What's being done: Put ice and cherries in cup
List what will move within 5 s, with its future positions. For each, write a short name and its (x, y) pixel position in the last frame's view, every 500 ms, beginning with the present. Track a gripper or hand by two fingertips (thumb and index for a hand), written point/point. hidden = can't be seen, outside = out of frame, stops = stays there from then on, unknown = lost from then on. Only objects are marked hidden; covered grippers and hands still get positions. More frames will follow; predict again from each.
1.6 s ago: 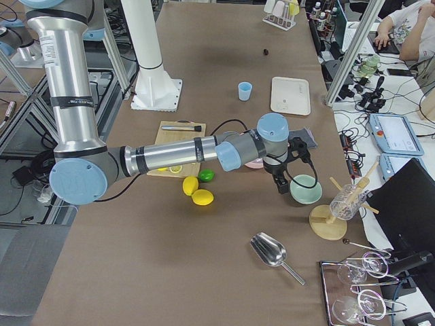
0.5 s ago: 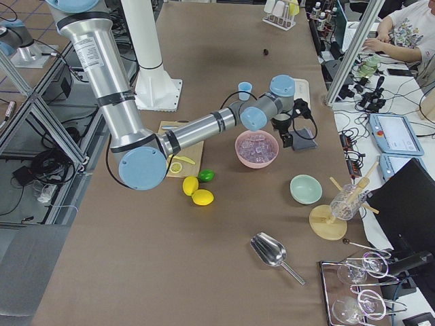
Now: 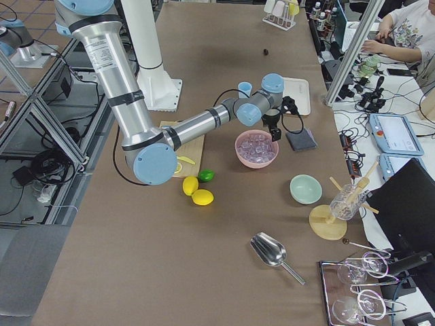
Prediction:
clear ice cube: (261, 155) (261, 155) (261, 155) (261, 155) (261, 154) (262, 151) (262, 148) (264, 142) (261, 125) (256, 104) (250, 83)
hand on the right: (385, 37)/(379, 39) (384, 35)/(378, 37) (382, 33)/(377, 35) (382, 33)/(377, 35) (382, 33)/(377, 35) (382, 33)/(377, 35) (382, 33)/(377, 35) (380, 31)/(375, 33) (379, 30)/(374, 31) stops
robot's right gripper: (266, 127)/(274, 140) (261, 135)/(268, 147) (257, 141)/(264, 153) (255, 143)/(262, 155) (254, 144)/(262, 155) (255, 147)/(260, 154) (258, 146)/(260, 149) (262, 131)/(264, 135) (260, 94)/(262, 97) (254, 79)/(255, 82) (250, 79)/(251, 82)

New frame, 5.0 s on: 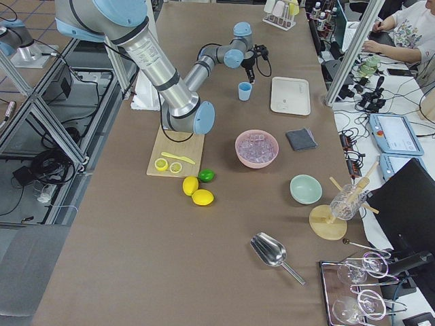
clear ice cube: (256, 154) (256, 154) (256, 154) (256, 154) (256, 154) (256, 154) (256, 154) (256, 154) (256, 154) (256, 154) (260, 135)
hand on the right: (378, 29)/(372, 30) (380, 32)/(375, 33) (381, 35)/(377, 37) stops
robot's right gripper: (250, 79)/(251, 82) (247, 80)/(248, 83) (250, 79)/(254, 88) (266, 93)/(271, 106) (263, 131)/(271, 145) (257, 138)/(265, 151) (253, 139)/(261, 151) (248, 144)/(255, 154) (247, 145)/(254, 155) (248, 148)/(253, 153) (251, 143)/(254, 147)

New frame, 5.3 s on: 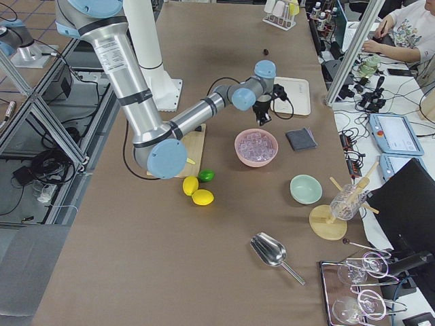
clear ice cube: (263, 124) (261, 100) (258, 78) (251, 82) (247, 84) hidden hidden hidden hidden hidden hidden
robot's right gripper: (258, 122)/(261, 126) (261, 81)/(262, 85) (256, 75)/(257, 78) (250, 80)/(251, 83) (246, 80)/(247, 83) (249, 81)/(251, 86) (258, 85)/(263, 97) (258, 118)/(267, 129) (258, 137)/(268, 144) (256, 147)/(266, 153) (255, 150)/(265, 155)

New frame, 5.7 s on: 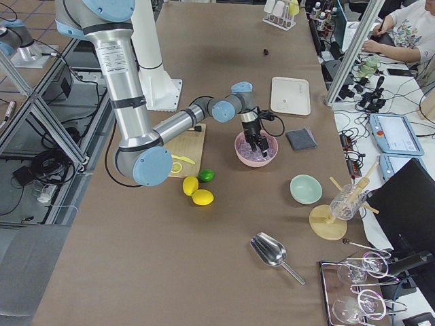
hand on the left: (366, 42)/(361, 46) (366, 42)/(361, 46) (366, 42)/(361, 46) (366, 42)/(361, 46) (366, 41)/(361, 45) (366, 40)/(361, 44) (366, 38)/(361, 42) (355, 29)/(349, 33) (363, 43)/(357, 47) stops
hand on the right: (379, 33)/(373, 34) (379, 33)/(373, 34) (379, 33)/(373, 34) (379, 33)/(373, 34) (379, 33)/(373, 34) (379, 33)/(373, 34) (379, 33)/(373, 34) (379, 32)/(374, 33) (380, 33)/(374, 34) (382, 37)/(376, 39) (384, 42)/(377, 44)

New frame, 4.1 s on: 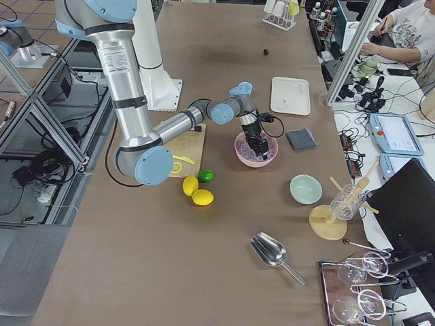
clear ice cube: (261, 158) (261, 159) (262, 159) (262, 155) (263, 150) (262, 134) (255, 101) (250, 81) (251, 83) (252, 84) hidden
hand on the right: (381, 33)/(374, 35) (382, 38)/(376, 40) (384, 43)/(377, 45) (383, 41)/(377, 42) (382, 36)/(376, 38) (381, 33)/(375, 34) (379, 30)/(374, 32) (378, 29)/(373, 31) (378, 29)/(373, 31) (379, 31)/(374, 32) (382, 35)/(376, 37)
robot's right gripper: (260, 157)/(266, 159) (260, 158)/(266, 160) (261, 159)/(265, 160) (262, 159)/(265, 160) (263, 155)/(266, 156) (263, 129)/(266, 130) (251, 89)/(253, 91) (248, 74)/(249, 77) (252, 78)/(253, 81) (252, 82)/(253, 85) (250, 81)/(253, 88)

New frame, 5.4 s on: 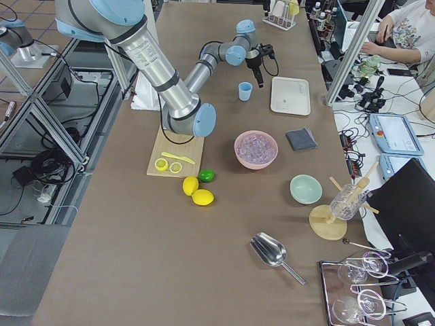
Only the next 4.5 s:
dark cherry: hidden hidden hidden hidden (266, 52) (268, 53) (271, 54) (270, 58) (259, 68) (249, 78)
hand on the right: (384, 39)/(379, 41) (384, 39)/(379, 41) (384, 38)/(378, 40) (383, 36)/(378, 38) (383, 35)/(377, 37) (381, 33)/(376, 35) (380, 31)/(375, 33) (379, 30)/(374, 32) (380, 32)/(375, 34) (380, 34)/(375, 36)
robot's left gripper: (268, 11)/(266, 15) (268, 31)/(266, 37) (269, 40)/(266, 46) (268, 45)/(266, 52) (267, 48)/(264, 55) (267, 51)/(265, 55) (270, 52)/(269, 54) (269, 60)/(268, 62) (249, 77)/(249, 78) (245, 81)/(244, 82)
robot's right gripper: (256, 77)/(261, 87) (280, 101)/(289, 114) (286, 142)/(300, 159) (280, 157)/(295, 174) (276, 166)/(291, 184) (273, 173)/(288, 191) (272, 176)/(288, 194) (270, 178)/(286, 196) (270, 184)/(284, 203) (269, 187)/(284, 207)

